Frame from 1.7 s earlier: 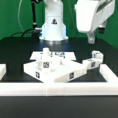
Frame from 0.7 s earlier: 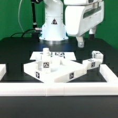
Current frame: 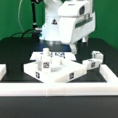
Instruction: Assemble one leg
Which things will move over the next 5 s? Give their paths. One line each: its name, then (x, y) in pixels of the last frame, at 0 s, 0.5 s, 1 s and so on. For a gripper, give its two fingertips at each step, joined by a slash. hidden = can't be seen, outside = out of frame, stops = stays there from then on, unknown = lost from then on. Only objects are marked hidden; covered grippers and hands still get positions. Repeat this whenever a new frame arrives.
white square tabletop: (55, 70) (55, 70) (55, 70) (56, 71) (62, 72) (70, 73) (79, 74) (84, 74) stops
white table leg with tags: (46, 61) (46, 61) (46, 61) (45, 62) (49, 64) (56, 66) (64, 68) (68, 69) stops
gripper: (75, 53)/(83, 48) (70, 64)/(78, 58) (68, 69)/(75, 64) (71, 67)/(72, 66) (73, 67)/(73, 66) (73, 67)/(73, 66) (77, 68)/(77, 67) (83, 67)/(83, 67) (88, 55)/(87, 50) (92, 47)/(95, 43) (89, 46)/(97, 43)

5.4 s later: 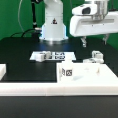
white table leg with tags: (98, 56) (98, 56) (98, 56) (98, 56) (98, 56) hidden hidden hidden (94, 41) (95, 41) (96, 37)
gripper: (88, 47)/(102, 45) (90, 48)/(105, 47) (89, 50)/(104, 49) (87, 49)/(102, 49) (88, 51)/(103, 50) (92, 52)/(106, 51) (91, 56)/(104, 56) (95, 55)/(101, 55) (90, 37)/(96, 36) (92, 42)/(99, 41) (93, 35)/(101, 34)

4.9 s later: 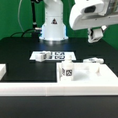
white table leg with tags: (96, 36) (97, 40) (99, 43) (101, 46) (103, 52) (107, 56) (107, 59) (106, 63) (106, 63) (105, 64) (104, 67)
gripper: (92, 34)/(100, 33) (93, 38)/(100, 36) (93, 39)/(101, 38) (96, 42)/(104, 41) (97, 46)/(105, 45) (101, 51)/(109, 50) (102, 54)/(109, 53) (101, 59)/(108, 58) (100, 57)/(108, 56) (99, 59)/(106, 58) (99, 63)/(106, 61)

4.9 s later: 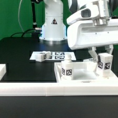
gripper: (99, 62)/(106, 60) (98, 62)/(108, 61) (97, 54)/(114, 51) (98, 56)/(115, 51) (95, 58)/(112, 54) (94, 61)/(112, 57) (99, 60)/(107, 58) (99, 59)/(108, 58) (99, 59)/(108, 59) (97, 58)/(113, 59) (95, 60)/(116, 59)

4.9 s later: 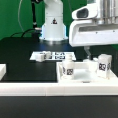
gripper: (93, 60)/(116, 58) (97, 61)/(114, 58) (100, 62)/(111, 58) (101, 61)/(109, 60) (99, 61)/(109, 61) (98, 60)/(110, 61) (93, 60)/(116, 60) (95, 62)/(114, 60) (97, 63)/(111, 60) (101, 62)/(109, 61) (100, 61)/(110, 62)

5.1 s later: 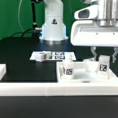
gripper: (100, 61)/(110, 62) (99, 61)/(109, 62) (94, 60)/(116, 62) (95, 62)/(116, 61) (95, 63)/(113, 61) (100, 62)/(109, 62) (99, 62)/(109, 62) (99, 61)/(108, 62) (96, 60)/(116, 62) (95, 61)/(117, 62) (95, 63)/(113, 61)

